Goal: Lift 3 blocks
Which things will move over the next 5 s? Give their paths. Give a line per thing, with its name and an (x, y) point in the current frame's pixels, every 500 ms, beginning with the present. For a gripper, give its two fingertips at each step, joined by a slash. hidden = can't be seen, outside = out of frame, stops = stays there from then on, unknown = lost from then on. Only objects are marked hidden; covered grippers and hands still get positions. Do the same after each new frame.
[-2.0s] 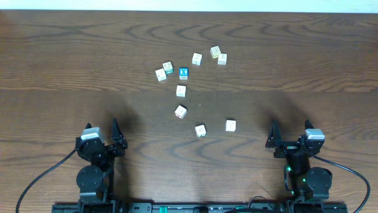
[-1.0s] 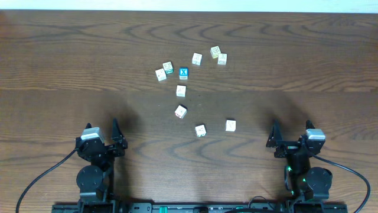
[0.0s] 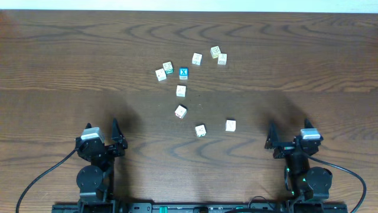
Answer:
robot's right gripper: (272, 121)/(304, 120) (264, 123)/(295, 117) (261, 115)/(290, 111) (248, 115)/(271, 118) (244, 125)/(265, 127) (227, 126)/(245, 123) (223, 126)/(237, 127) (228, 122)/(233, 123) (214, 119)/(221, 118) (217, 122)/(223, 122) (206, 123)/(230, 121)

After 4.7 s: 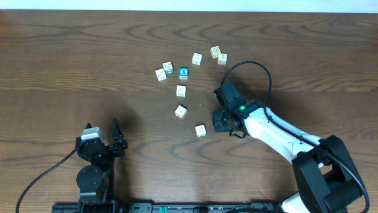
robot's right gripper: (214, 124)/(228, 123) (203, 122)/(228, 119) (197, 109)/(221, 103) (184, 122)/(202, 105) (180, 127)/(193, 112) (168, 129)/(178, 114) (174, 120)/(179, 114) (180, 118)/(185, 114) (188, 131)/(194, 128) (186, 139)/(191, 136) (186, 151)/(192, 147)

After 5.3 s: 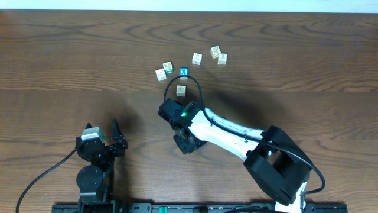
robot's right gripper: (190, 147)/(196, 143) (194, 141)/(200, 137) (195, 139)/(201, 136) (198, 141)/(204, 137) (197, 135)/(203, 131) (202, 147)/(208, 143) (209, 149)/(214, 145) (208, 146)/(214, 142) (204, 142)/(210, 139) (209, 145)/(215, 142) (209, 141)/(215, 138)

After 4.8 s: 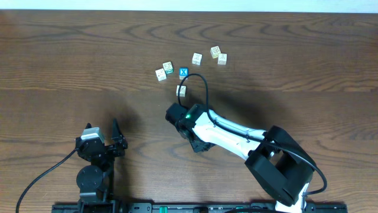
robot's right gripper: (209, 142)/(215, 139) (209, 140)/(215, 137) (197, 148)/(203, 145) (185, 137)/(191, 135) (192, 130)/(198, 129) (190, 130)/(204, 128) (188, 130)/(201, 127) (186, 108)/(194, 106) (238, 95)/(238, 95) (238, 121)/(238, 121) (226, 126)/(226, 126)

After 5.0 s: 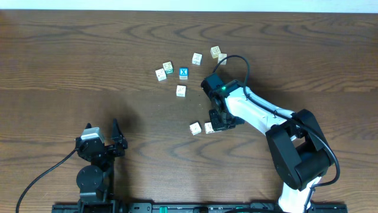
white picture block: (219, 126) (215, 127) (208, 130) (205, 131) hidden hidden hidden (200, 133) stops
white picture block: (196, 128) (196, 128) (189, 131) (186, 132) (186, 132) (184, 132) stops
white block with green markings: (210, 128) (206, 129) (199, 131) (196, 133) (195, 133) (194, 133) (191, 133) stops
robot's left gripper: (91, 124)/(114, 120) (91, 124)/(114, 120) (91, 124)/(114, 120) (91, 124)/(114, 120) (91, 124)/(114, 120) (91, 124)/(114, 120) (91, 124)/(114, 120) (91, 124)/(114, 120) (87, 125)/(110, 119) (111, 119)/(132, 117) (137, 104)/(153, 101)
robot's right gripper: (226, 126)/(226, 126) (221, 128)/(221, 128) (214, 131)/(214, 131) (214, 133)/(214, 133) (214, 134)/(214, 134) (210, 137)/(210, 137) (207, 140)/(207, 140) (217, 133)/(217, 133) (234, 118)/(234, 118) (256, 94)/(256, 94) (254, 98)/(254, 98)

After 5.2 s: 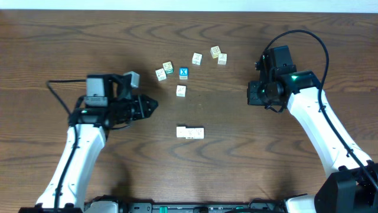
robot's left gripper: (150, 105)/(158, 104) (171, 108)/(174, 107) (171, 111)/(172, 111) (176, 114)/(177, 114) (181, 119)/(182, 119) (181, 120)/(182, 120) (180, 121)/(181, 121) stops

